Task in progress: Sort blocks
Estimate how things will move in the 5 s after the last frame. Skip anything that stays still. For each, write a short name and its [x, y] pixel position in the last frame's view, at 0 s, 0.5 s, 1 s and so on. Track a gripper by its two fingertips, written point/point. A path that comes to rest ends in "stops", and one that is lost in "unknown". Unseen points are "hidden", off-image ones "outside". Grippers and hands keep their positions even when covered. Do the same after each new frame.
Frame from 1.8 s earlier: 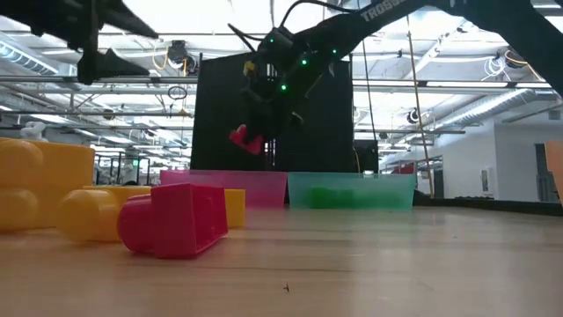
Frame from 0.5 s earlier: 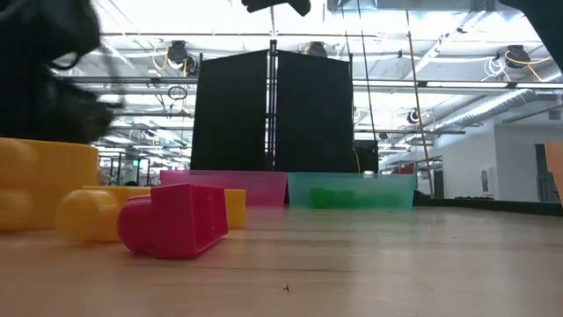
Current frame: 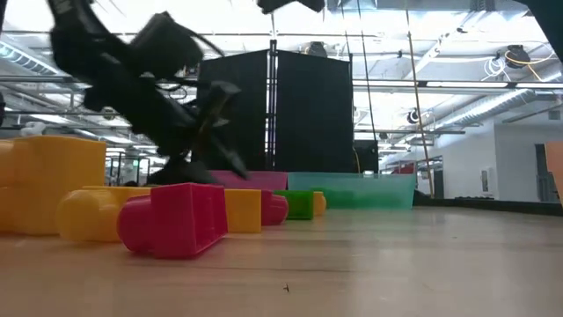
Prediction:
small green block: [293, 204] [294, 204] [295, 204] [304, 191] [317, 123] [324, 151] [343, 199] stops
robot's left gripper: [234, 193]/[247, 176] [228, 89]/[234, 69] outside outside [174, 32]/[175, 10] [168, 55]/[171, 37] [168, 55]/[170, 37] [157, 75]/[161, 59] [155, 78]/[159, 62] stops
robot's right gripper: [263, 2]/[267, 7] [304, 44]/[307, 49] [279, 177]/[283, 173] [294, 217]/[293, 211] [298, 108]/[302, 108] [320, 152]/[330, 151] [276, 114]/[289, 118] [221, 140]/[219, 137] [226, 184]/[221, 178] [225, 212]/[224, 209] [222, 171]/[223, 170]

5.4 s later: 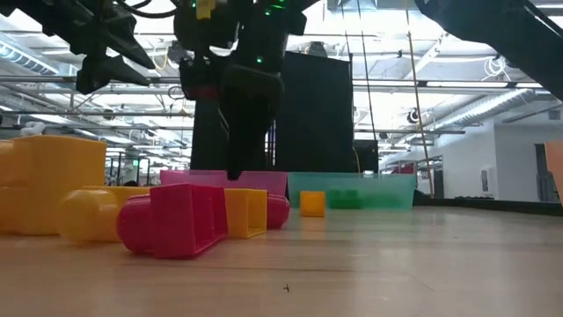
long green block: hidden hidden hidden hidden [211, 194] [263, 130] [305, 133] [318, 150] hidden hidden hidden
robot's left gripper: [149, 84]/[154, 68] [149, 84]/[154, 68] [148, 86]/[154, 71] [149, 87]/[154, 73] [148, 88]/[154, 74] [148, 88]/[154, 74] [144, 93]/[150, 80] [143, 94]/[149, 81] [143, 94]/[148, 80] [143, 94]/[148, 80] [139, 102]/[145, 89]
robot's right gripper: [235, 177]/[236, 177] [238, 193]/[240, 183] [244, 178]/[244, 169] [225, 184]/[227, 177] [235, 211]/[237, 206] [275, 127]/[276, 126] [334, 138]/[339, 137] [331, 149]/[339, 148] [326, 145]/[333, 141] [218, 103]/[209, 103] [207, 168]/[188, 158]

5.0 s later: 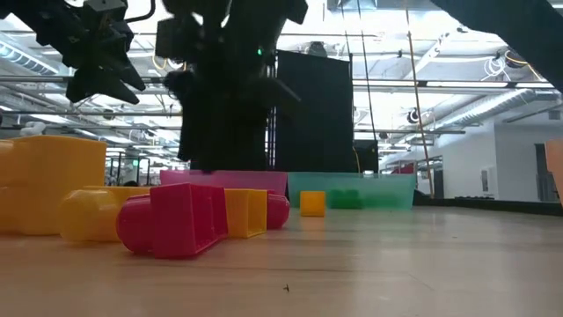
wide green block: hidden hidden hidden [281, 121] [313, 152] hidden hidden hidden hidden hidden hidden
small yellow block: [312, 203] [312, 203] [312, 203] [312, 203] [312, 203] [312, 203] [312, 203] [312, 203] [324, 203] [335, 203] [347, 203]
robot's right gripper: [207, 168]/[188, 158] [203, 220]/[185, 207] [216, 174]/[216, 174] [287, 121]/[287, 121] [313, 149]/[316, 149] [286, 139]/[294, 143] [352, 189]/[348, 183] [314, 154]/[336, 156] [287, 175]/[318, 176] [293, 202]/[324, 199] [322, 196]/[350, 188]

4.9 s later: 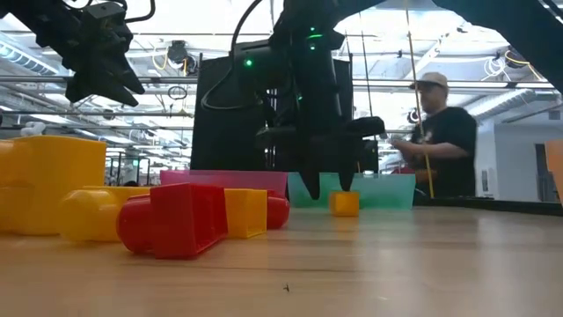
small yellow block: [344, 203] [360, 203] [359, 204] hidden hidden hidden hidden hidden hidden hidden hidden
red block: [263, 210] [263, 210] [263, 210] [263, 210] [263, 210] [263, 210] [263, 210] [263, 210] [263, 210] [265, 210] [268, 194]
robot's right gripper: [321, 194]/[349, 186] [350, 193]/[375, 180] [348, 222]/[375, 210] [348, 218]/[360, 213] [408, 53]/[419, 58] outside outside outside [247, 54]/[295, 98] [216, 194]/[280, 221] [256, 238]/[281, 244]

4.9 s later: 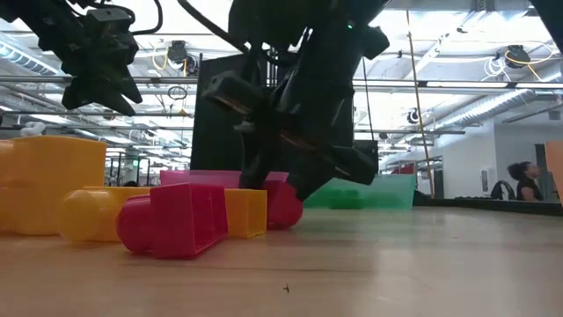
red block: [272, 206] [252, 147] [247, 159] [244, 166] hidden hidden hidden hidden hidden hidden hidden
small red block: hidden [262, 200] [262, 200] [262, 200] [262, 200] [264, 200] [263, 179] [257, 143] [250, 128] [245, 138] hidden
robot's right gripper: [256, 238]/[281, 244] [240, 152]/[257, 158] [254, 123]/[265, 127] [239, 132]/[266, 142] [254, 142]/[272, 139] [258, 200]/[279, 191] [260, 210]/[280, 202] [261, 176]/[283, 173] [243, 122]/[265, 128] [236, 131]/[260, 139] [224, 122]/[248, 135]

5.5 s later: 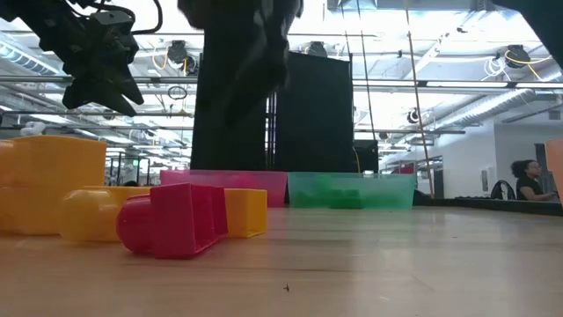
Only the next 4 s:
long red block: [173, 220] [165, 222] [158, 224] stops
robot's left gripper: [136, 115]/[143, 103] [135, 115]/[143, 103] [136, 115]/[143, 104] [135, 115]/[143, 104] [135, 115]/[143, 104] [136, 115]/[143, 103] [135, 115]/[142, 103] [124, 123]/[131, 112] [119, 126]/[125, 117]
robot's right gripper: [203, 110]/[229, 126] [219, 202]/[253, 203] [213, 223]/[245, 222] [264, 163]/[274, 168] outside outside [275, 53]/[307, 76] [178, 128]/[207, 140] [178, 183]/[209, 186]

